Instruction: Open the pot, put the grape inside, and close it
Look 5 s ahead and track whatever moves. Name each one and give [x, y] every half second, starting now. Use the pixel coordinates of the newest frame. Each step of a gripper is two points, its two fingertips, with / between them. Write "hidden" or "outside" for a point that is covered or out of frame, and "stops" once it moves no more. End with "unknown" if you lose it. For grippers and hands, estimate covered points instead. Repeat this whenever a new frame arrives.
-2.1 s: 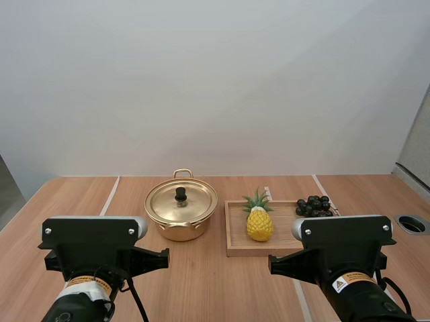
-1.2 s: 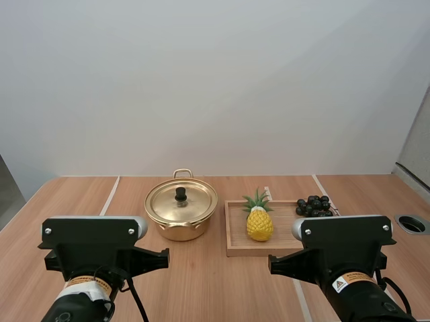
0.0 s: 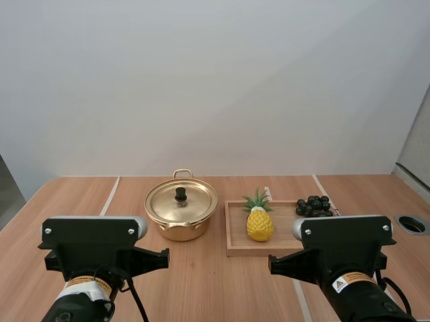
robot's left gripper: [127, 228]/[127, 228] [127, 228]/[127, 228] [126, 219]/[126, 219] [115, 126]/[115, 126] outside outside outside outside [138, 75]/[138, 75] [144, 102]/[146, 102] [127, 104]/[163, 110]
robot's right gripper: [307, 236]/[307, 236] [307, 236]/[307, 236] [310, 228]/[310, 228] [367, 119]/[367, 119] outside outside outside [364, 45]/[364, 45] [350, 110]/[350, 110] [345, 146]/[345, 146] [335, 145]/[377, 142]

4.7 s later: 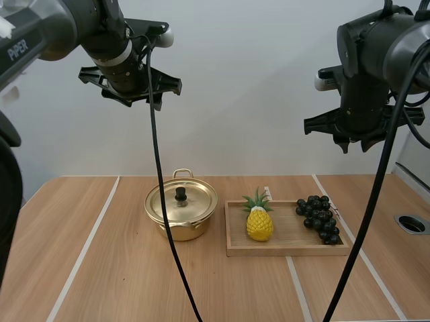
gold pot lid with black knob: [181, 201] [181, 201] [181, 201] [181, 201] [181, 201] [181, 201] [181, 201] [182, 199] [175, 153] [160, 82] hidden
robot's left gripper: [131, 100]/[159, 103] [130, 109]/[164, 117] [148, 146]/[178, 153] [159, 165]/[186, 171] [163, 177]/[189, 183] [177, 180]/[200, 189] [173, 188]/[196, 196] [179, 189]/[189, 192] [171, 139]/[182, 142] [153, 64]/[166, 67] outside
robot's right gripper: [343, 145]/[362, 144] [335, 145]/[377, 142] [335, 145]/[377, 142] [335, 145]/[377, 142] [335, 145]/[377, 142] [335, 145]/[377, 142] [335, 145]/[377, 143] [333, 146]/[376, 143] [333, 146]/[375, 143] [328, 138]/[369, 137] [317, 137]/[357, 138]

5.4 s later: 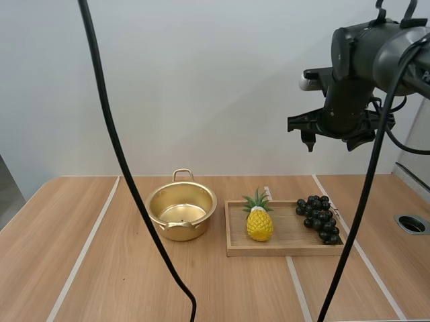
bunch of dark grapes: [319, 218] [319, 218] [319, 218] [319, 218] [319, 218] [319, 218] [321, 203] [322, 169] [318, 107] [272, 92] [209, 112]
robot's right gripper: [310, 144]/[348, 144] [304, 170]/[339, 170] [313, 189]/[347, 191] [304, 196]/[337, 199] [304, 207]/[335, 208] [304, 212]/[330, 213] [310, 206]/[326, 206] [313, 165]/[330, 165] [311, 93]/[329, 93] [265, 84]/[281, 83] [199, 101]/[212, 97]

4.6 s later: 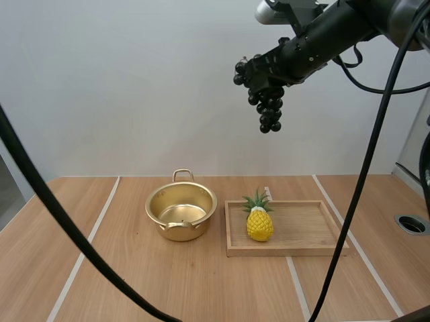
bunch of dark grapes: [261, 91] [196, 117] [187, 154] [180, 186] [180, 199] [182, 203] [179, 207] stops
robot's right gripper: [254, 85]/[269, 83] [186, 113]/[199, 108] [169, 168]/[180, 159] [169, 181]/[179, 171] [170, 198]/[180, 189] [179, 204]/[188, 195] [178, 212]/[187, 203] [182, 212]/[191, 203] [177, 216]/[193, 201] [176, 215]/[194, 194] [171, 170]/[191, 149]

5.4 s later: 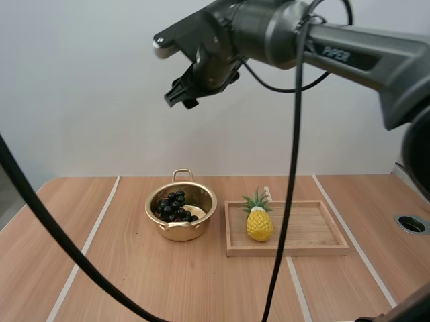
gold pot lid with black knob: hidden hidden hidden hidden [142, 48] [162, 109] [171, 146] [173, 165] [175, 177] [178, 193] [179, 197]
robot's left gripper: outside outside outside outside [139, 37]/[153, 42] [165, 100]/[177, 102] [167, 144]/[178, 147] [170, 150]/[180, 153] [171, 167]/[181, 169] [176, 179]/[185, 182] [177, 186]/[186, 189]
robot's right gripper: [186, 100]/[215, 82] [260, 42]/[297, 30] [306, 1]/outside outside outside outside outside stops

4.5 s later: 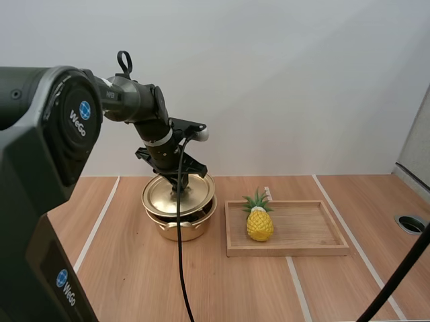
robot's left gripper: [176, 179]/[185, 182] [177, 186]/[186, 189] [178, 191]/[187, 194] [178, 191]/[187, 195] [171, 191]/[192, 198] [167, 177]/[192, 187] [160, 88]/[190, 97] outside outside outside outside

